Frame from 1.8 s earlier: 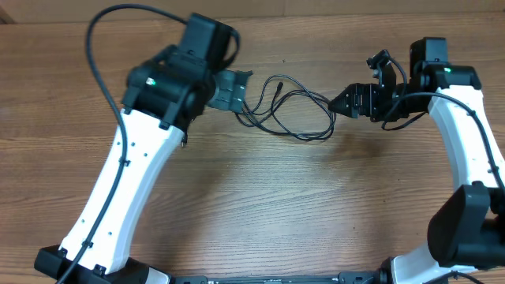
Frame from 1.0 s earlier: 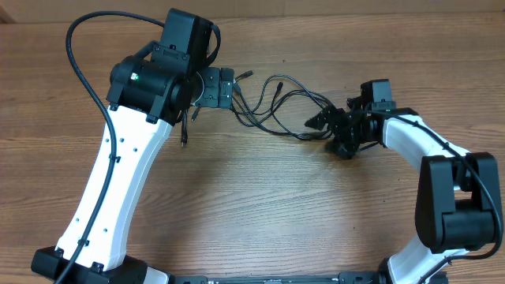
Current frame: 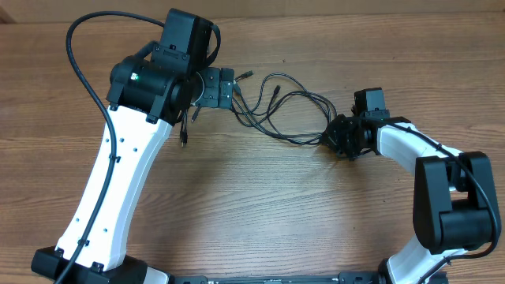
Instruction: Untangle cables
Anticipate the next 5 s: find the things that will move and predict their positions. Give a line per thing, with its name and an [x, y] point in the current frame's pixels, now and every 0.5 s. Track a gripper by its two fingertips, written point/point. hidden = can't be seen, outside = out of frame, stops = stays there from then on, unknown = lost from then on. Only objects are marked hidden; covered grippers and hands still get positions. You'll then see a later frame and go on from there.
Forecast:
medium black USB cable: [286, 114] [296, 89] [327, 121] [339, 136] [342, 140] [342, 140] [337, 128] [331, 110] [327, 59] [320, 40] [320, 49]
long black cable with silver plug: [270, 117] [278, 103] [298, 142] [313, 153] [317, 156] [317, 156] [317, 154] [312, 143] [300, 120] [299, 118] [295, 120]
thin black USB cable: [268, 110] [273, 103] [291, 126] [309, 139] [314, 142] [314, 142] [314, 141] [310, 131] [305, 110] [303, 107] [300, 109]
robot's right gripper: [322, 140]/[322, 140] [333, 46]/[333, 46] [367, 2]/[367, 2] [345, 96]/[382, 114] [345, 147]/[382, 164] [345, 163]/[376, 186] [355, 170]/[355, 170] [345, 98]/[345, 98] outside outside outside

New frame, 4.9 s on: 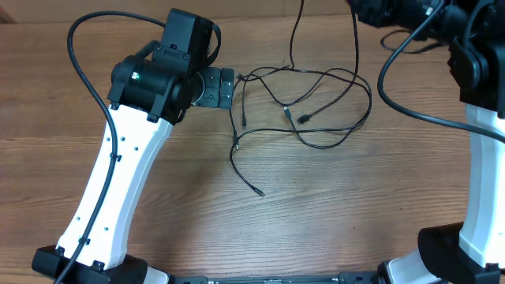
medium black USB cable: [320, 47] [320, 55] [319, 59] [307, 44] [316, 28] [332, 15] [345, 18] [398, 39] [483, 85] [486, 103] [478, 106]
long black cable with silver plug: [295, 118] [295, 124] [295, 125] [269, 115] [263, 114] stops
thin black USB cable: [300, 107] [300, 112] [300, 113] [263, 100] [252, 98] stops
robot's left gripper: [177, 83]/[224, 87] [226, 78]/[267, 80] [278, 61]/[309, 65] [184, 56]/[226, 52] [138, 52]/[181, 45] [153, 45]/[197, 43] stops
robot's right gripper: outside [329, 5]/[329, 5] outside outside outside outside outside outside outside outside outside

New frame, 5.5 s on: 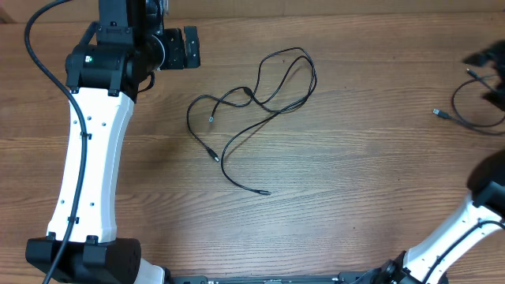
long black cable with silver plug: [264, 117] [264, 117] [264, 117] [264, 117] [264, 118] [264, 71] [319, 65] [314, 79] [311, 83] [296, 89] [282, 96]
thin black USB cable: [249, 99] [249, 99] [249, 99] [249, 99] [249, 105] [246, 69] [281, 63] [281, 68] [279, 72] [269, 87] [251, 101]
robot's left gripper: [154, 45]/[198, 43] [154, 45]/[198, 43] [154, 45]/[198, 43] [154, 45]/[198, 43] [154, 45]/[198, 43] [154, 45]/[198, 43] [154, 45]/[198, 43] [154, 45]/[198, 43] [218, 51]/[242, 82] [218, 35]/[238, 76] [225, 52]/[229, 63]
robot's right gripper: [461, 60]/[480, 91] [318, 51]/[346, 68] [259, 71]/[292, 93] [272, 92]/[281, 99] [281, 66]/[281, 66] outside outside outside outside [277, 20]/[277, 20] [277, 28]/[277, 28]

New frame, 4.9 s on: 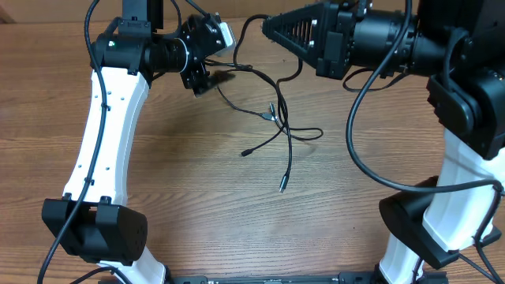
long black cable with silver plug: [282, 96] [282, 93] [308, 85] [334, 77] [359, 69] [381, 74] [398, 77] [398, 77] [398, 77] [444, 99] [478, 114]
thin black USB cable: [251, 99] [252, 107] [218, 103] [184, 99] [150, 95] [164, 99] [178, 102] [183, 99] [158, 106] stops
robot's left gripper: [221, 41]/[233, 74] [223, 56]/[224, 57] [161, 48]/[162, 49] [64, 65]/[65, 64] [108, 71]/[118, 69] [143, 82]/[180, 77] [163, 129]/[194, 101] [199, 130]/[208, 86] [193, 137]/[201, 89] [163, 148]/[177, 105] [162, 149]/[175, 106]
robot's right gripper: [272, 30]/[272, 30] [290, 23]/[290, 23] [376, 3]/[376, 3] [439, 9]/[439, 9] outside outside outside outside outside outside outside

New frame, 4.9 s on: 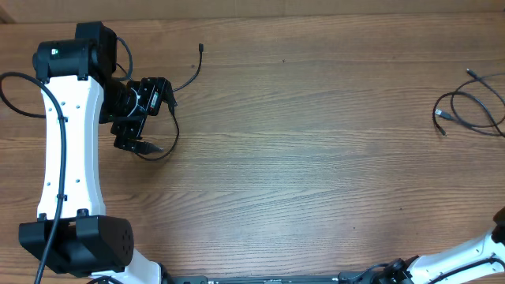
long black cable with silver plug: [478, 114] [480, 118] [482, 124] [485, 139] [488, 150] stops
thin black USB cable: [155, 104] [155, 104] [155, 104] [155, 104] [155, 104] [155, 104] [162, 104] [176, 105] [187, 106] [177, 107] [203, 110]
robot's left gripper: [162, 149]/[175, 106] [162, 149]/[175, 106] [162, 149]/[175, 106] [161, 148]/[175, 105] [102, 153]/[131, 118] [84, 133]/[117, 109] [91, 113]/[123, 98] [115, 98]/[115, 98] [167, 88]/[167, 88] [166, 73]/[166, 73] [194, 79]/[195, 79]
robot's right gripper: outside outside outside outside [423, 43]/[449, 57] [336, 50]/[369, 55] [326, 53]/[359, 56] [326, 53]/[359, 56] [324, 54]/[356, 54] [306, 52]/[316, 36] [248, 95]/[243, 62]

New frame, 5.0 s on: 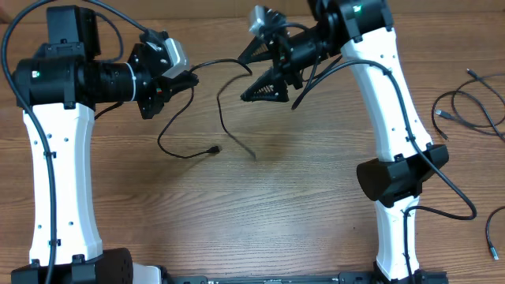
thin black USB cable: [205, 110] [226, 122] [307, 89] [446, 52] [481, 62] [489, 81] [492, 103] [492, 112] stops
robot's left gripper: [196, 80]/[196, 80] [194, 73]/[202, 93] [184, 63]/[202, 106] [149, 70]/[172, 110] stops
robot's right gripper: [246, 96]/[241, 64] [245, 79]/[245, 79] [319, 8]/[319, 8] outside outside outside outside [427, 24]/[458, 50] [337, 28]/[372, 43] stops

